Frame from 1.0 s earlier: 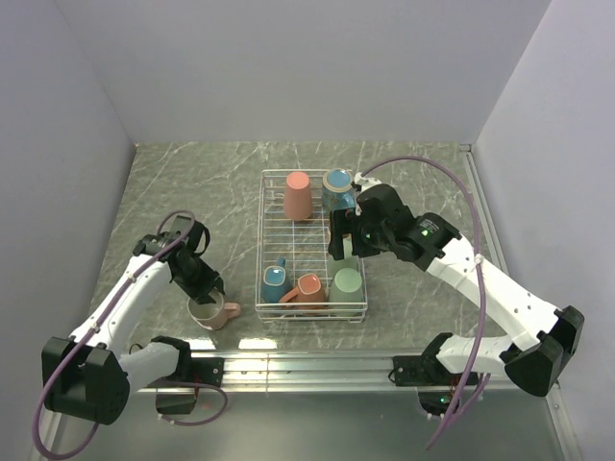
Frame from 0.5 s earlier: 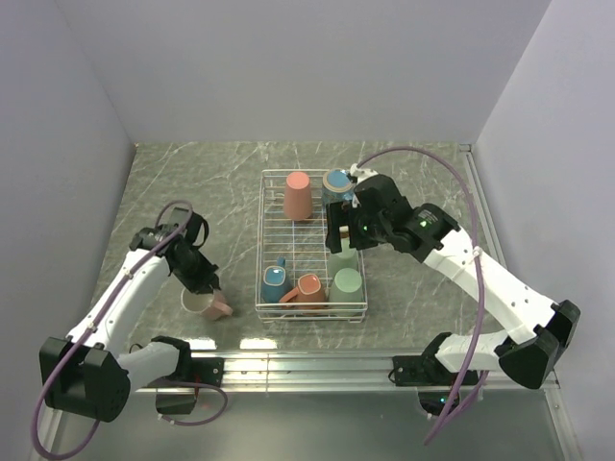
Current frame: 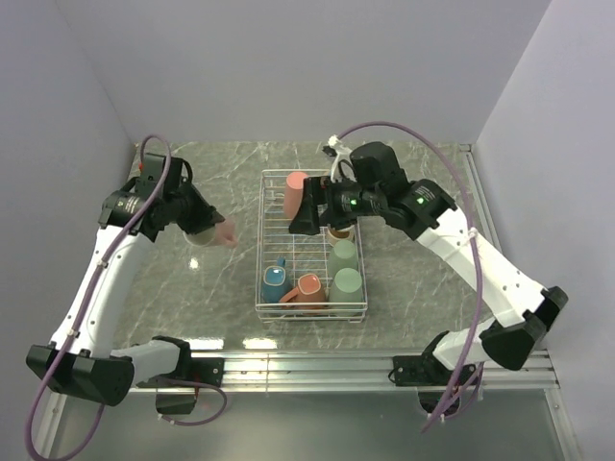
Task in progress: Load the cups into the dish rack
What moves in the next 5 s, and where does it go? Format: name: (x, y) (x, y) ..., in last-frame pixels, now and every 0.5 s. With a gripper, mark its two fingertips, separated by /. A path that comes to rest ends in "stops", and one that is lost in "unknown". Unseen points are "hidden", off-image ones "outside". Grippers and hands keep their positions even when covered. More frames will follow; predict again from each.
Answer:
light pink mug: (211, 230) (231, 186) (238, 175) (237, 172) (235, 170) (247, 174) (284, 174) (309, 232) (304, 233) (292, 240) (284, 239)
robot's left gripper: (221, 219)/(222, 218) (227, 180)/(228, 179) (233, 172)/(233, 171) (232, 170)/(232, 169) (230, 171)/(230, 170) (228, 192)/(231, 189) (218, 203)/(228, 196) (210, 205)/(221, 197) (203, 213)/(214, 205) (197, 219)/(208, 211) (198, 222)/(208, 214)
robot's right gripper: (290, 228)/(316, 222) (265, 199)/(278, 208) (255, 188)/(264, 202) (245, 187)/(248, 195) (243, 187)/(244, 190) (254, 189)/(256, 192) (289, 187)/(292, 189) (317, 245)/(322, 244) (313, 238)/(317, 237) (302, 251)/(306, 249) (291, 253)/(314, 243)

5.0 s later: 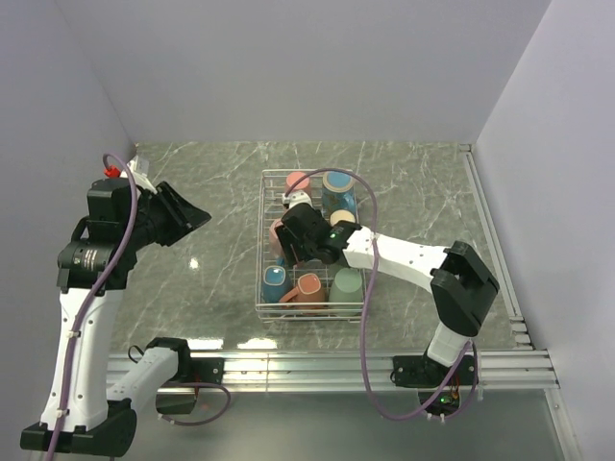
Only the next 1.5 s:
robot's left gripper: (198, 222)/(208, 214) (195, 217)/(206, 210) (187, 210)/(202, 200) (179, 235)/(198, 224)
robot's right gripper: (291, 253)/(314, 243) (292, 214)/(320, 204) (369, 238)/(397, 229) (363, 272)/(387, 265)

